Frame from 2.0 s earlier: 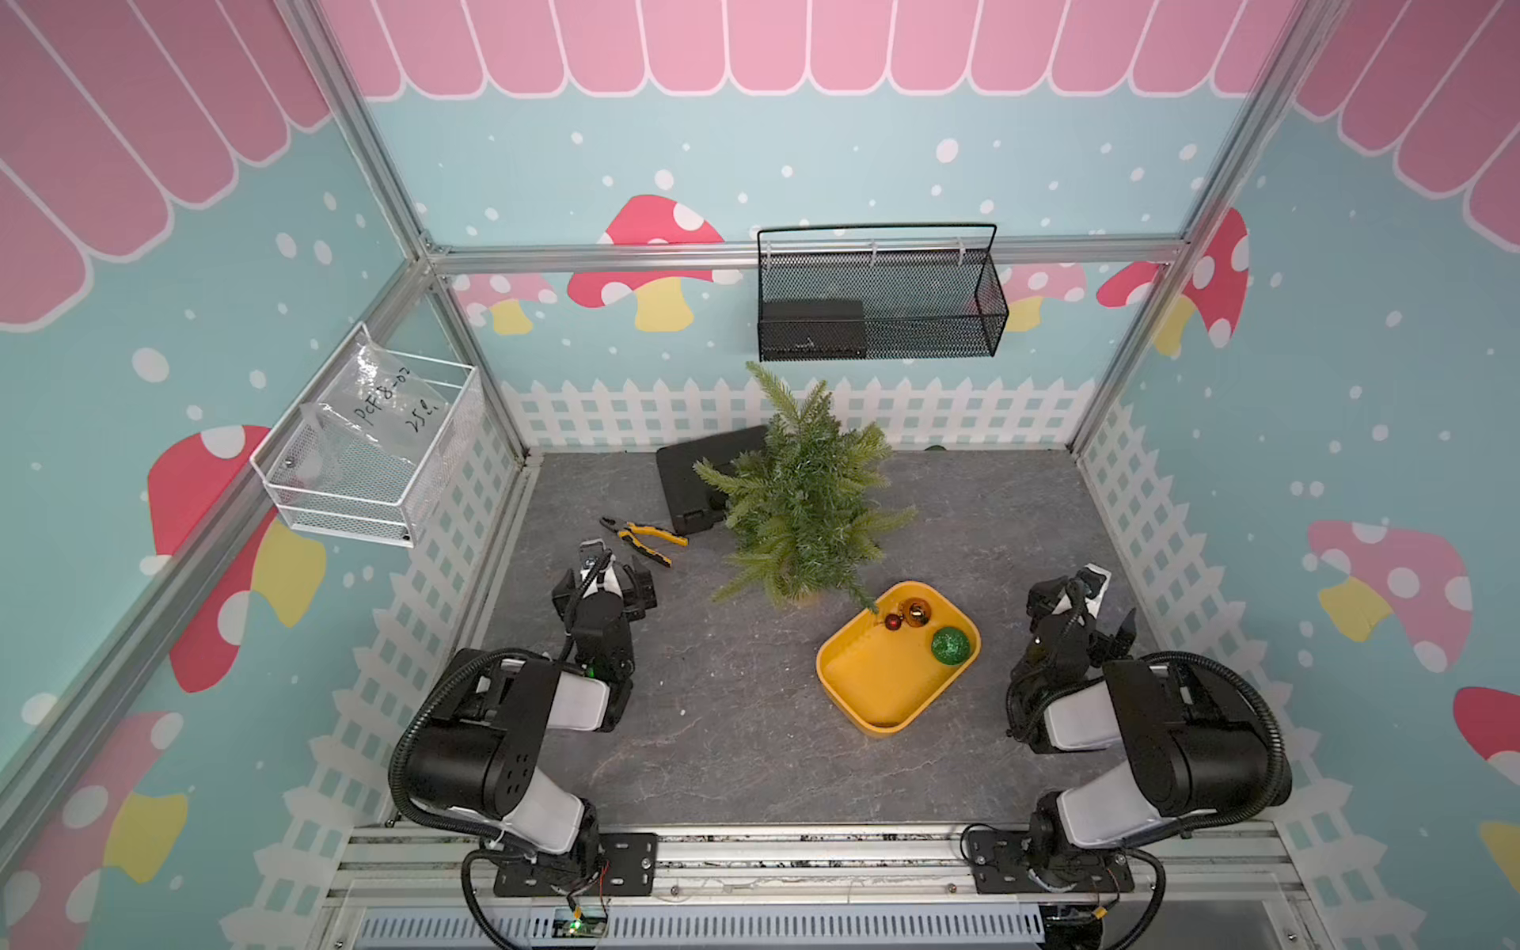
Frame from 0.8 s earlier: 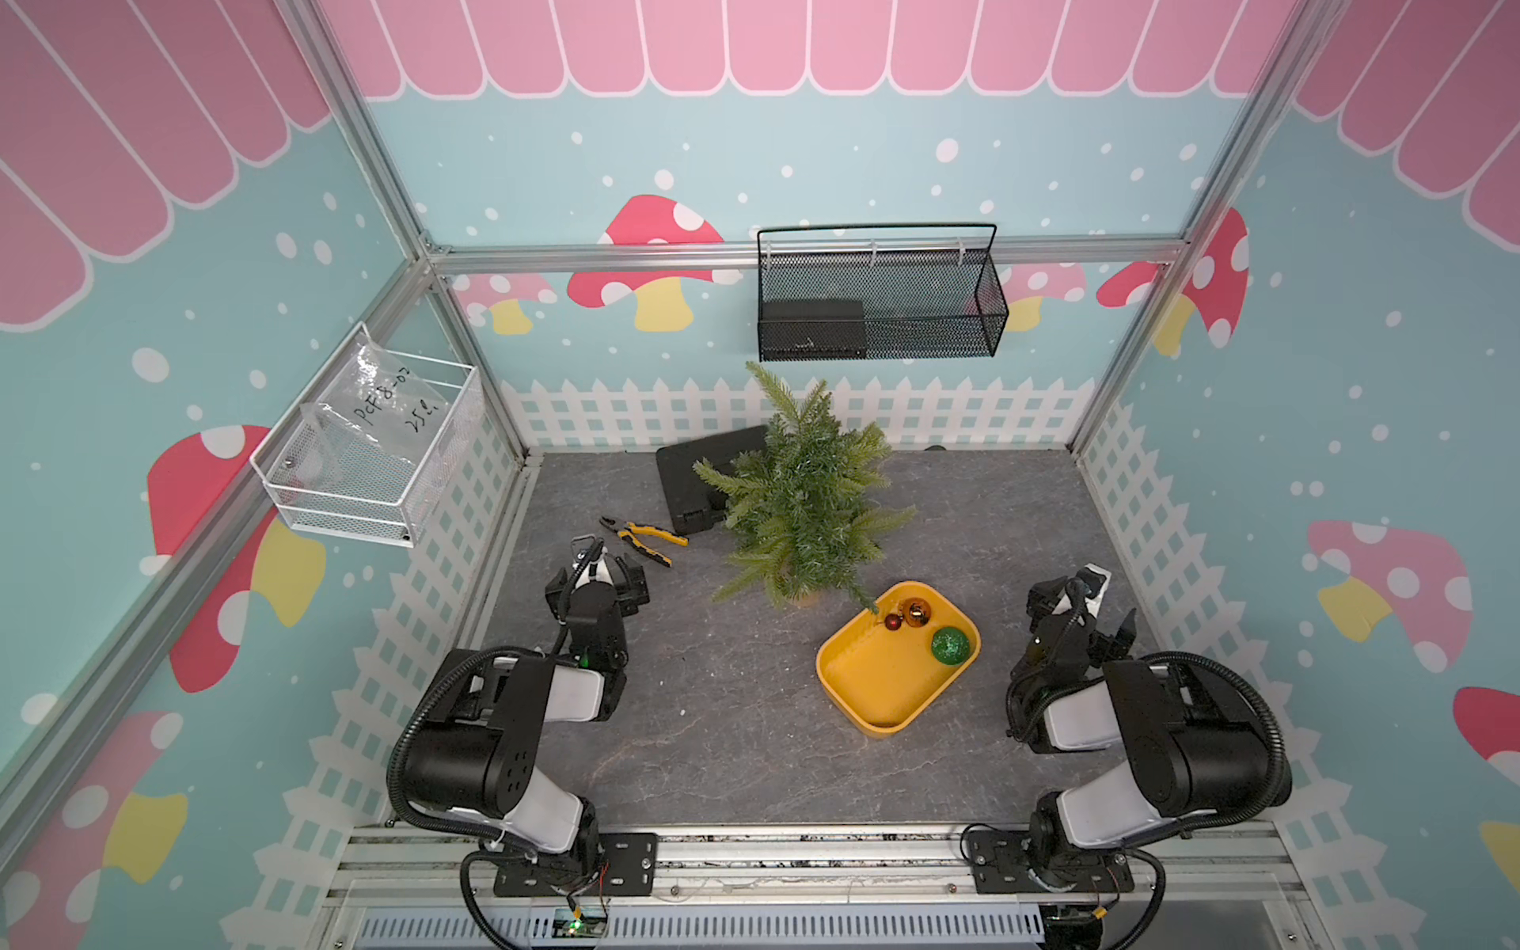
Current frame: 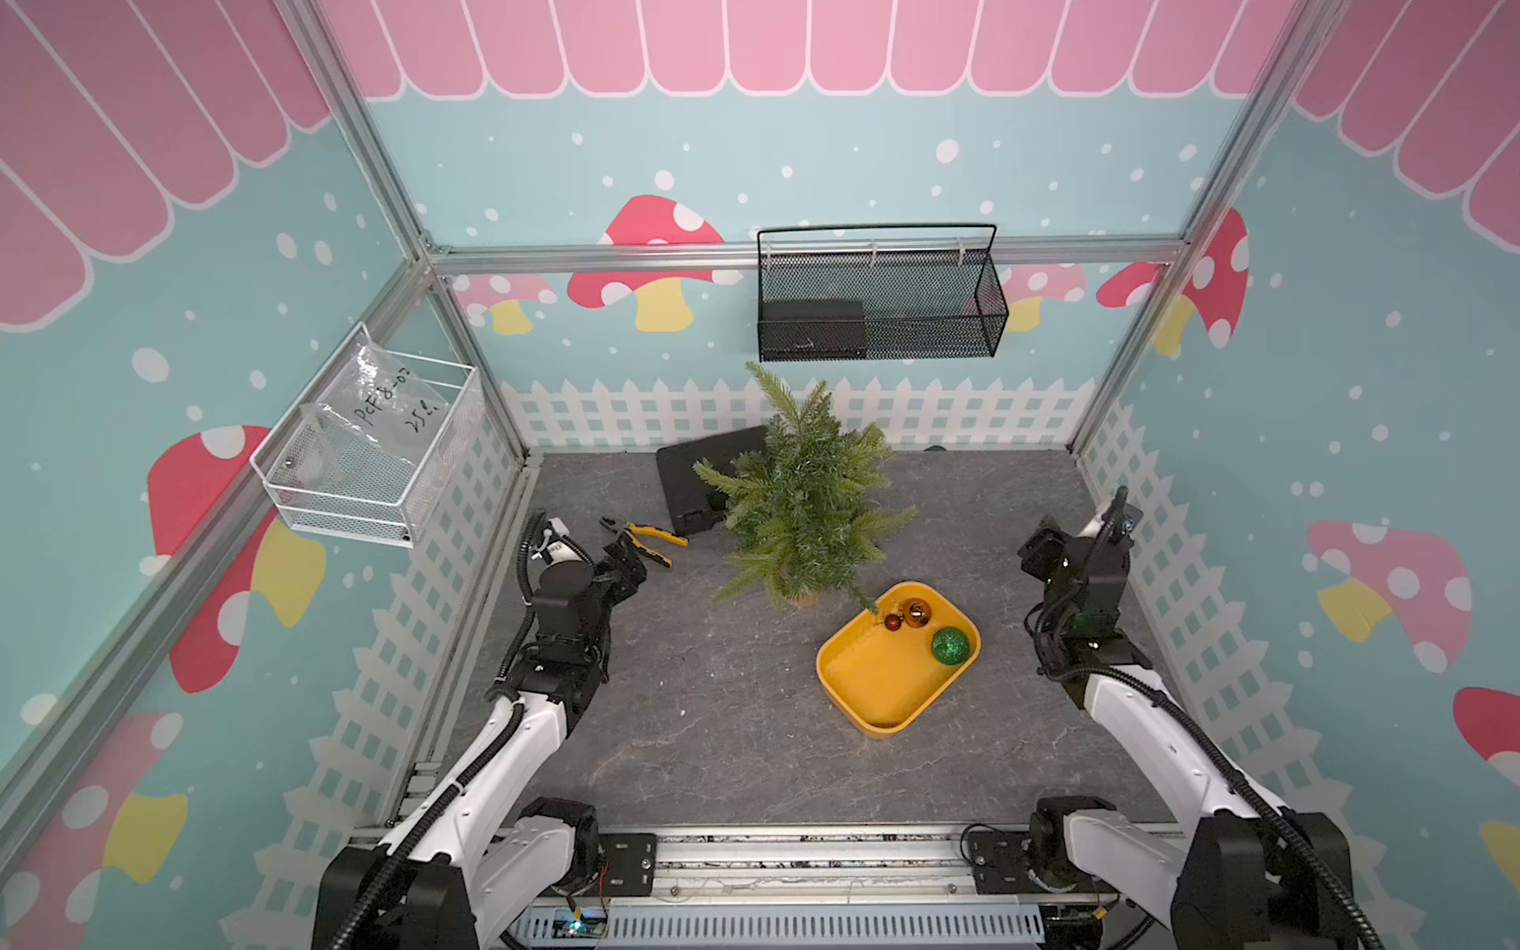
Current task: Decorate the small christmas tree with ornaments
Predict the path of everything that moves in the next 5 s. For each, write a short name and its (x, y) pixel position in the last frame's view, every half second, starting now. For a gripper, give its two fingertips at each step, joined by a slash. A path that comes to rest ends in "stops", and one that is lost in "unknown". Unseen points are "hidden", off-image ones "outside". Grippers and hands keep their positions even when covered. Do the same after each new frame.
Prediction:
green glitter ball ornament: (950, 646) (950, 646) (950, 646) hidden hidden hidden hidden hidden hidden (920, 522) (905, 504)
robot's left gripper: (584, 558)/(624, 535) (683, 608)/(720, 596) (699, 626)/(737, 615) (686, 632)/(721, 623) (696, 640)/(733, 633) (705, 640)/(742, 633) (705, 639)/(741, 632) (709, 621)/(746, 615) (746, 580)/(781, 580) (766, 554)/(798, 555) (768, 548)/(800, 549)
robot's right gripper: (1048, 516)/(1091, 537) (969, 564)/(1007, 567) (937, 598)/(976, 592) (928, 628)/(965, 620) (928, 641)/(966, 633) (920, 637)/(953, 631) (919, 637)/(952, 630) (906, 585)/(939, 579) (904, 549)/(935, 540) (896, 500)/(925, 488) (870, 482)/(896, 469)

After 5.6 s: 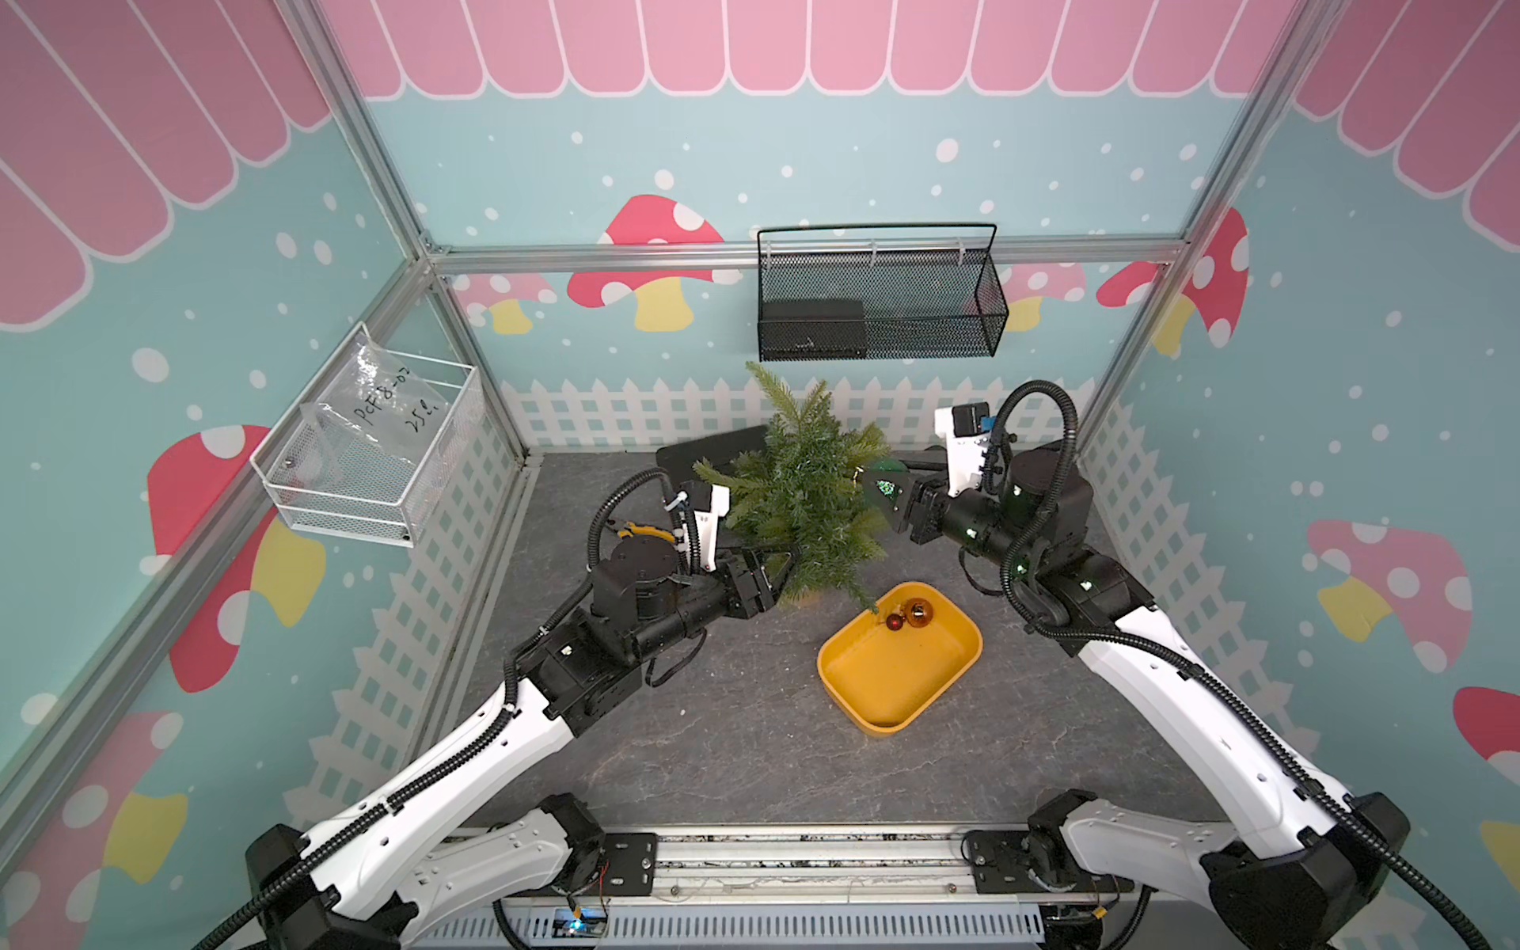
green glitter ball ornament: (886, 482) (891, 485) (897, 488) (898, 493) (892, 504) (888, 515) (888, 546) (919, 655) (944, 647) hidden hidden
robot's left gripper: (768, 550)/(798, 549) (768, 550)/(798, 550) (769, 551)/(798, 551) (769, 551)/(798, 551) (770, 553)/(798, 552) (770, 554)/(798, 552) (770, 555)/(798, 554) (768, 564)/(796, 563) (768, 583)/(797, 583) stops
robot's right gripper: (867, 474)/(894, 463) (876, 475)/(906, 466) (881, 479)/(912, 469) (878, 491)/(908, 482) (874, 496)/(903, 487) (872, 508)/(901, 500) (880, 509)/(914, 500) (897, 511)/(934, 503) (935, 586)/(983, 584) (935, 621)/(979, 615) (926, 619)/(969, 611)

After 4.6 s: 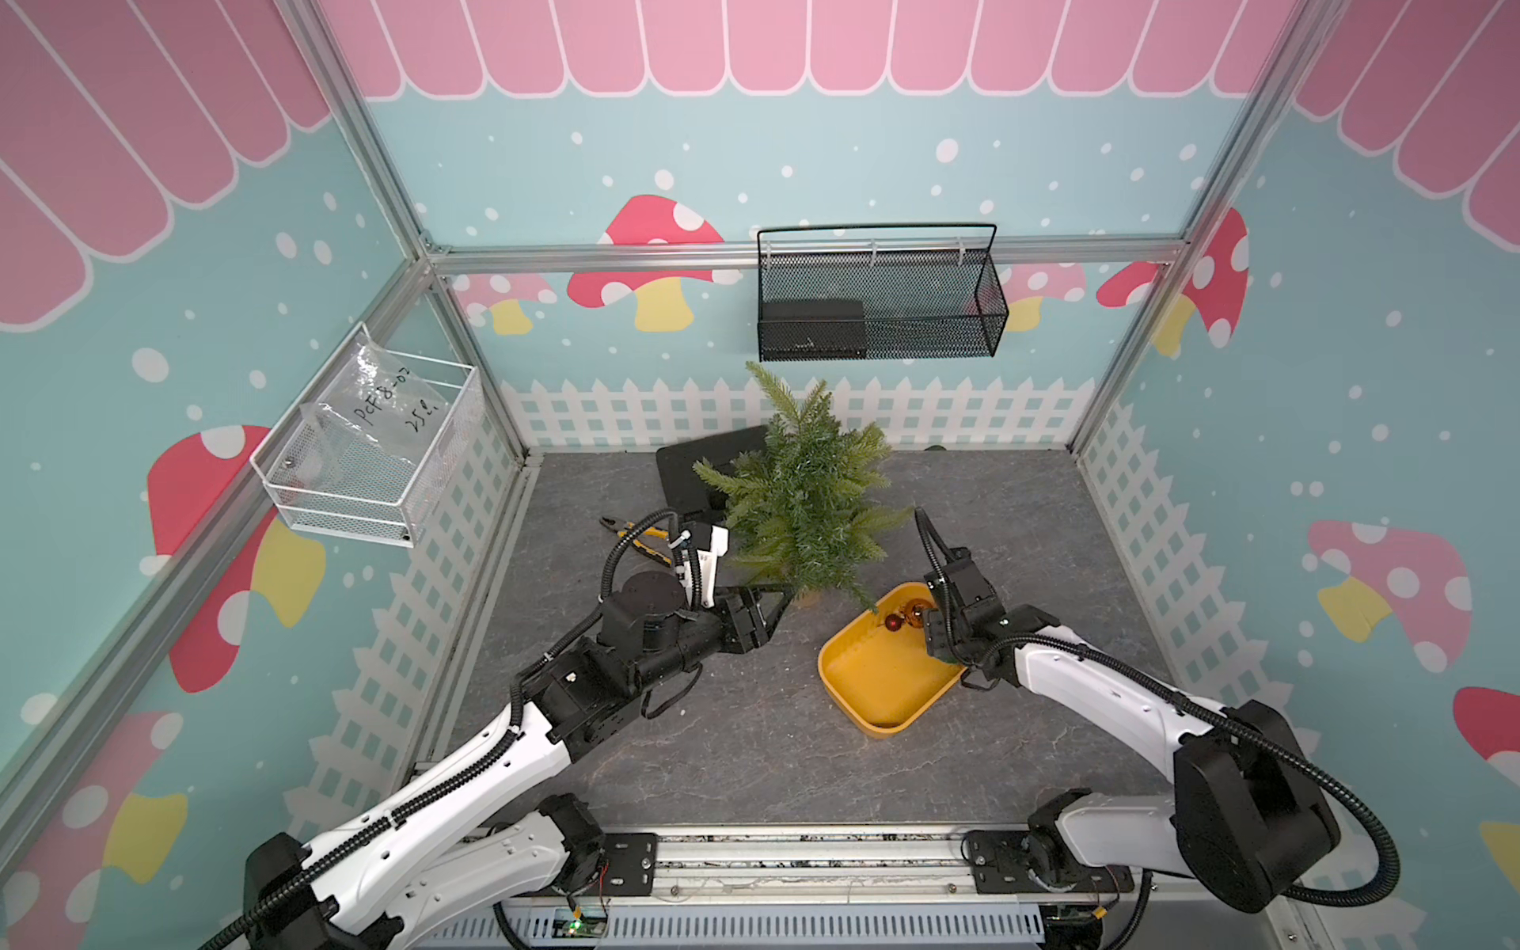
green glitter ball ornament: hidden hidden hidden hidden hidden (919, 515) (915, 478) (911, 470) (910, 470) stops
robot's left gripper: (761, 591)/(791, 590) (759, 592)/(790, 591) (755, 594)/(785, 593) (754, 593)/(784, 592) (767, 581)/(797, 581) (813, 567)/(840, 572) (845, 535)/(870, 542) (861, 505)/(887, 517) (870, 492)/(888, 501) (873, 497)/(873, 497) (850, 493)/(850, 493)
robot's right gripper: (936, 624)/(979, 617) (927, 621)/(969, 612) (924, 638)/(964, 626) (922, 643)/(954, 633) (917, 577)/(954, 570) (895, 511)/(928, 504) (892, 466)/(917, 459) (892, 458)/(913, 450) (890, 458)/(908, 450) stops

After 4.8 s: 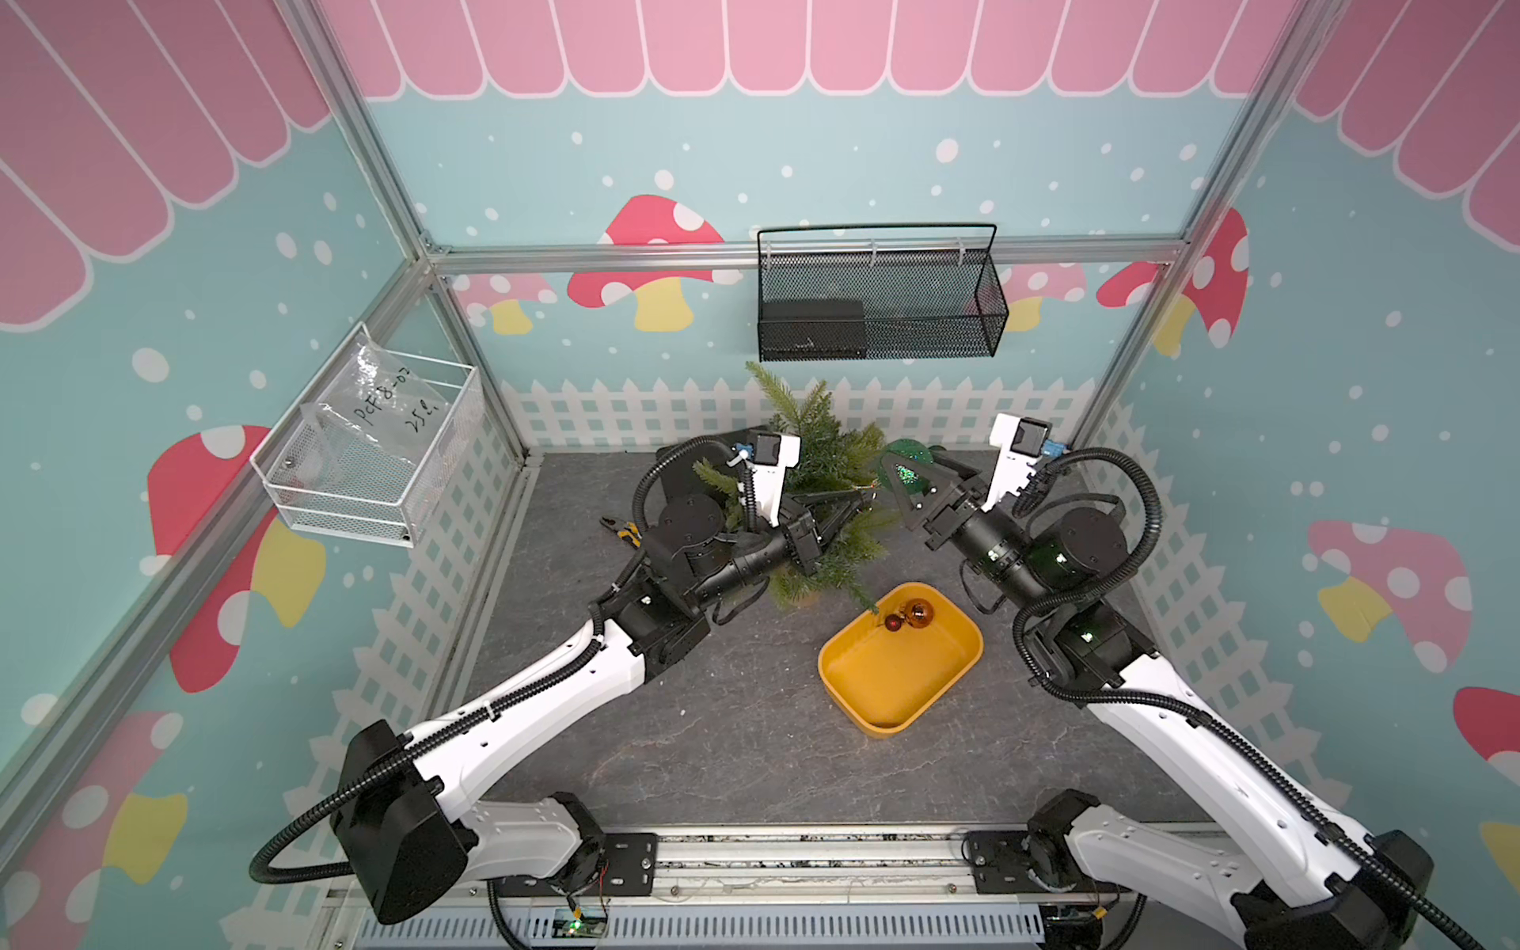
green glitter ball ornament: (905, 468) (886, 463) (893, 446) (886, 439) (880, 439) (879, 432) (880, 436) (884, 455) (881, 473) (866, 499) (863, 509)
robot's left gripper: (859, 496)/(859, 496) (830, 477)/(830, 477) (839, 461)/(839, 461) (836, 459)/(836, 459) (835, 458)/(835, 458) (827, 449)/(827, 449) (830, 453)/(830, 453) (826, 455)/(831, 455) (817, 452)/(831, 452) (813, 452)/(828, 452) (791, 472)/(813, 472)
robot's right gripper: (887, 455)/(907, 447) (867, 452)/(892, 446) (873, 436)/(901, 432) (868, 427)/(895, 422) (861, 426)/(888, 422) (861, 421)/(888, 417) (863, 420)/(890, 418) (868, 444)/(894, 443) (869, 455)/(893, 455) (879, 451)/(908, 451) (903, 470)/(937, 469)

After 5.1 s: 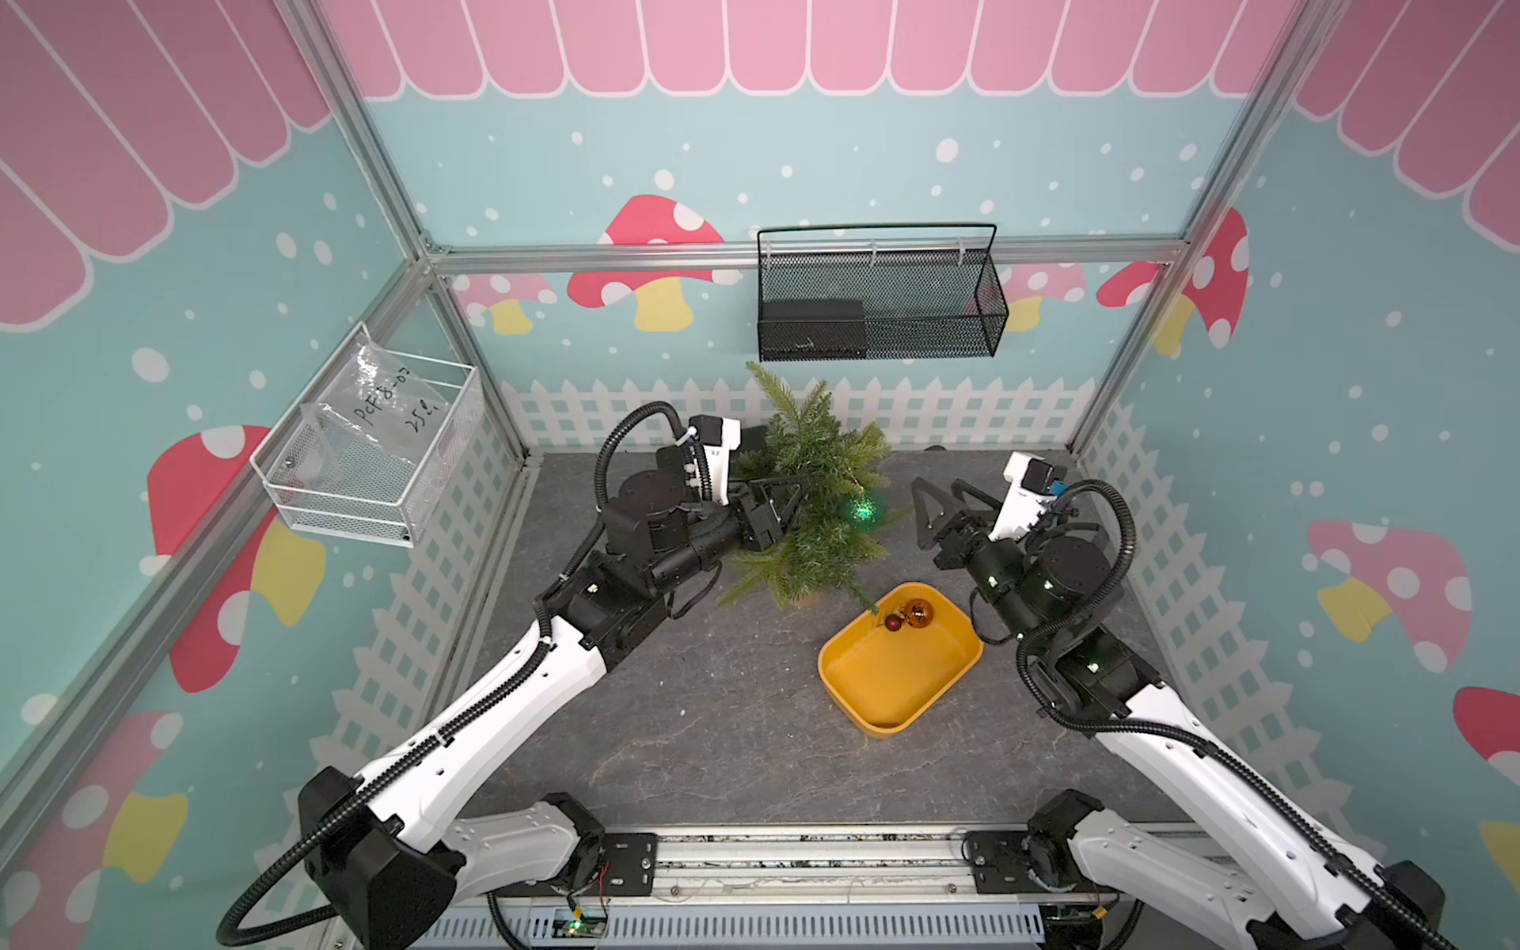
shiny copper ball ornament: (917, 610) (917, 610) (917, 610) (917, 610) (917, 610) hidden hidden hidden hidden (945, 537) (937, 470)
robot's left gripper: (784, 480)/(808, 481) (768, 561)/(795, 565) (748, 608)/(774, 610) (745, 613)/(772, 613) (745, 613)/(772, 613) (742, 615)/(769, 615) (742, 615)/(769, 614) (743, 616)/(769, 615) (743, 611)/(770, 611) (778, 563)/(804, 564) (798, 503)/(818, 505)
robot's right gripper: (916, 480)/(952, 480) (928, 570)/(970, 574) (925, 591)/(964, 603) (911, 572)/(944, 587) (913, 577)/(948, 592) (911, 596)/(945, 612) (907, 592)/(934, 605) (907, 595)/(931, 606) (924, 574)/(948, 584) (935, 528)/(960, 528) (926, 468)/(949, 466)

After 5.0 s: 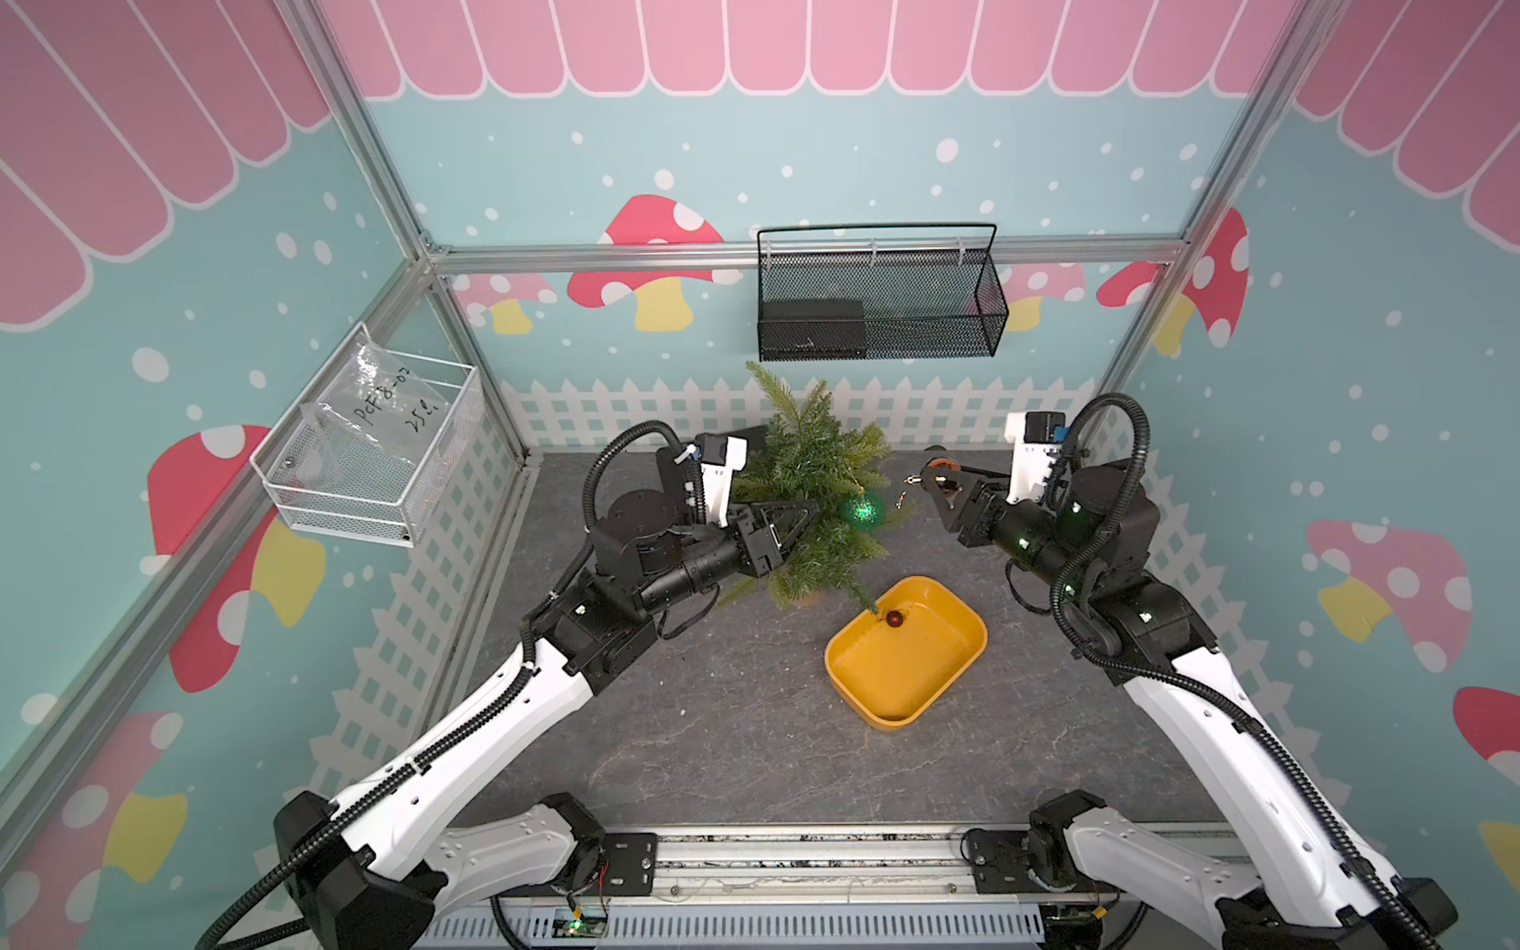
shiny copper ball ornament: (941, 473) (881, 439) (830, 445) (819, 433) (818, 430) (827, 434) stops
robot's left gripper: (797, 506)/(816, 507) (741, 476)/(762, 477) (751, 476)/(774, 478) (769, 469)/(787, 470) (773, 460)/(784, 461) stops
robot's right gripper: (927, 470)/(951, 468) (867, 438)/(890, 432) (805, 443)/(828, 436) (807, 427)/(830, 420) (805, 425)/(830, 419) (815, 425)/(841, 419) (823, 433)/(849, 427) (825, 437)/(851, 432) (823, 438)/(850, 433) (825, 442)/(853, 436) (815, 456)/(852, 446)

